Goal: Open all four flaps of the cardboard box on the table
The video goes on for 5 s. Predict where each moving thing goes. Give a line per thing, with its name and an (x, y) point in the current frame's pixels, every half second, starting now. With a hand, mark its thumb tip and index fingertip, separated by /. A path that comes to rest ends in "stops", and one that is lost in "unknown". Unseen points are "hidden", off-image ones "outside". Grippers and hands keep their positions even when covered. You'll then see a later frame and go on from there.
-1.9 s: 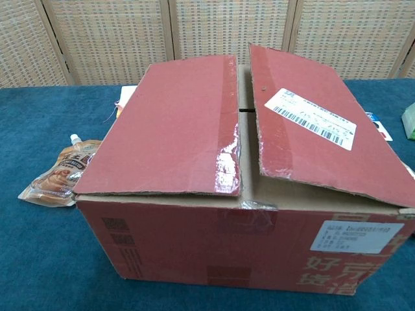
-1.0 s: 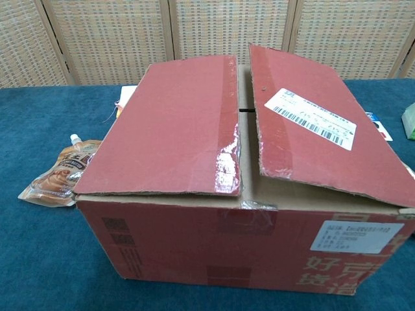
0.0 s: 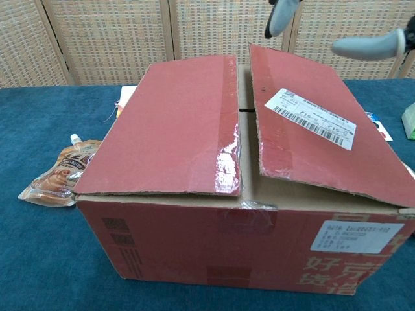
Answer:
red cardboard box: (244, 175) (244, 175) (244, 175) (244, 175) (245, 174) (247, 171) (252, 166) (252, 166) (252, 166) (251, 168) (246, 175)
right robot hand: (334, 47)/(274, 34) (272, 80)/(217, 69) (257, 106)/(215, 101) (276, 110)/(250, 110) (294, 88)/(268, 88) (338, 42)/(311, 44) (392, 10)/(357, 18) outside outside outside outside

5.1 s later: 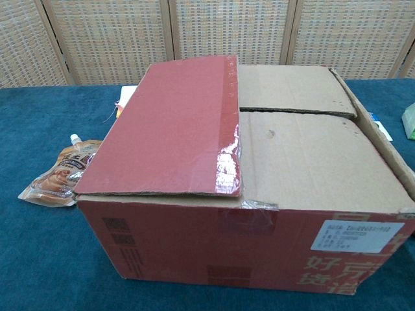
red cardboard box: (244, 176) (244, 176) (244, 176) (244, 176) (244, 176) (244, 176) (244, 176) (244, 176) (244, 176) (243, 176) (234, 173)
left robot hand: outside (0, 91)/(69, 36) (60, 97)/(149, 41) (151, 131)/(259, 84) (190, 163)/(289, 129) (198, 148)/(291, 113) (275, 89)/(284, 117) (277, 128)/(276, 144) (278, 141)/(273, 153) (256, 117)/(252, 135) (215, 62)/(219, 94)

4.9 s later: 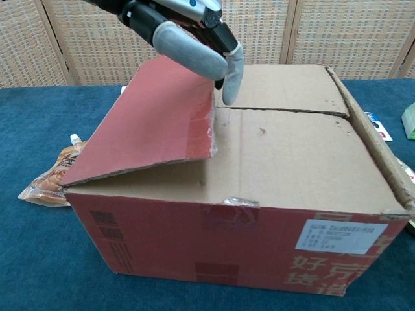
red cardboard box: (236, 174) (226, 169) (212, 161) (206, 159) (204, 164) (217, 174) stops
left robot hand: (223, 71)/(228, 102) (183, 27)/(187, 60) (126, 0)/(136, 23) (42, 0)/(58, 0) outside outside (13, 0)/(49, 59) outside outside outside outside
right robot hand: outside outside outside outside outside outside outside outside (339, 71)/(298, 3) (321, 97)/(282, 25) (317, 109)/(279, 37)

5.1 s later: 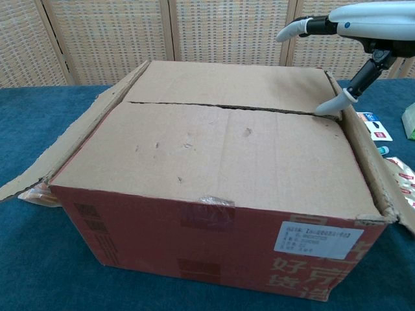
red cardboard box: (219, 175) (219, 175) (219, 175) (219, 174) (220, 166) (222, 155) (222, 155) (222, 155) (221, 173) stops
left robot hand: outside outside outside outside outside outside outside outside outside (81, 0)/(101, 44) (163, 15)/(174, 66)
right robot hand: (316, 112)/(278, 40) (316, 118)/(277, 44) (317, 120)/(279, 43) (326, 104)/(288, 24) (331, 63)/(297, 0) (334, 27)/(302, 0) outside outside (370, 0)/(337, 0) outside outside

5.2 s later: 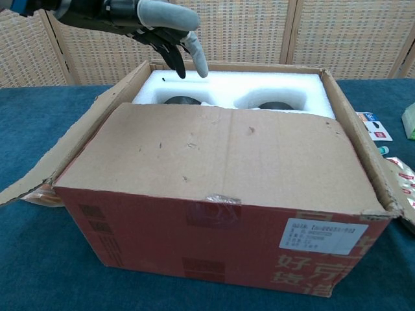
red cardboard box: (221, 173) (221, 173) (221, 173) (221, 173) (221, 172) (221, 170) (221, 166) (221, 157) (220, 146) (217, 148) (218, 172)
left robot hand: (196, 21)/(204, 75) (228, 65)/(221, 101) (236, 84)/(223, 117) (237, 67)/(226, 106) (244, 23)/(232, 78) (250, 1)/(241, 55) (258, 0)/(248, 38) (270, 0)/(260, 16) (279, 0)/(269, 0) outside (202, 0)/(202, 83)

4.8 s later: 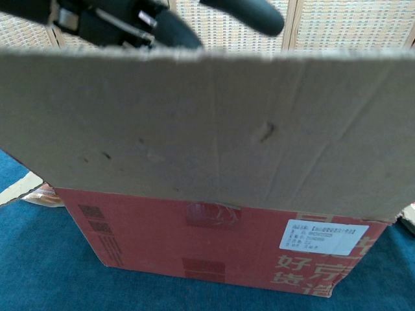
red cardboard box: (217, 159) (219, 191) stops
left robot hand: (285, 0)/(279, 0) (78, 0)/(86, 209) (0, 42)/(75, 148) outside outside outside outside outside outside outside outside

